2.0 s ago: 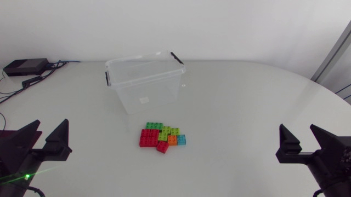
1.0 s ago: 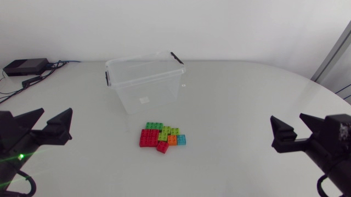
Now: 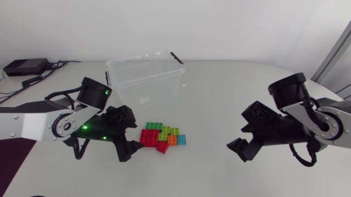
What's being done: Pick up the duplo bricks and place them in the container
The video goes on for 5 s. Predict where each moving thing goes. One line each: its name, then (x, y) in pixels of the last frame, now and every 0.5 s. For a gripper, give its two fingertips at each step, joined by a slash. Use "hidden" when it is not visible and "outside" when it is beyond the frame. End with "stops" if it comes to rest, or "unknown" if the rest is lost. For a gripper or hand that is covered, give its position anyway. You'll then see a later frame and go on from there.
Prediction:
red duplo brick: (144, 142) (144, 142) (145, 140) (145, 140) (145, 139) (145, 139) (144, 143) (144, 147) (140, 137) (132, 108) (123, 79)
robot's left gripper: (136, 129)/(144, 149) (141, 143)/(142, 164) (140, 154)/(139, 176) (144, 142)/(144, 164) (145, 143)/(144, 165) (146, 135)/(147, 155) (138, 145)/(137, 167) (140, 145)/(145, 160) (137, 153)/(139, 161) (130, 112)/(134, 118) (123, 80)/(128, 85)
robot's right gripper: (226, 149)/(241, 133) (222, 155)/(235, 136) (222, 158)/(235, 139) (219, 161)/(231, 142) (220, 165)/(232, 146) (218, 168)/(229, 148) (214, 169)/(225, 148) (211, 167)/(222, 146) (194, 158)/(200, 137) (186, 152)/(189, 132) (181, 148)/(183, 139)

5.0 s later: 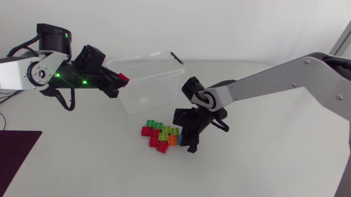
red duplo brick: (123, 79) (126, 90) (129, 101) (131, 105) stops
red duplo brick: (146, 131) (146, 131) (146, 131) (146, 131) (146, 131) (146, 132) (145, 138) (128, 102) (125, 88) (131, 88) (138, 89)
red duplo brick: (162, 147) (162, 147) (162, 147) (162, 147) (162, 147) (162, 147) (163, 147) (163, 147) (162, 149) (159, 152) (156, 155)
blue duplo brick: (182, 140) (176, 116) (171, 93) (165, 75) (160, 61) (158, 82) (152, 89) stops
orange duplo brick: (172, 140) (172, 140) (172, 140) (172, 140) (172, 140) (172, 140) (173, 140) (173, 140) (172, 143) (170, 149) (168, 154)
lime duplo brick: (175, 132) (175, 132) (175, 132) (175, 132) (175, 132) (177, 132) (178, 132) (178, 132) (176, 135) (174, 140) (171, 145)
robot's left gripper: (123, 80)/(128, 85) (124, 67)/(130, 71) (120, 75)/(133, 91) (134, 119)/(137, 140) (144, 128)/(144, 148) (147, 126)/(148, 145) (148, 138)/(148, 145) (128, 115)/(129, 123) (120, 75)/(124, 82) (129, 66)/(133, 72) (136, 63)/(142, 70)
robot's right gripper: (181, 148)/(183, 139) (184, 146)/(185, 139) (175, 109)/(177, 102) (163, 81)/(167, 75) (158, 65)/(163, 61) (156, 70)/(167, 61) (169, 90)/(182, 76) (185, 125)/(197, 110) (177, 132)/(187, 117) (169, 148)/(177, 129) (174, 148)/(182, 130)

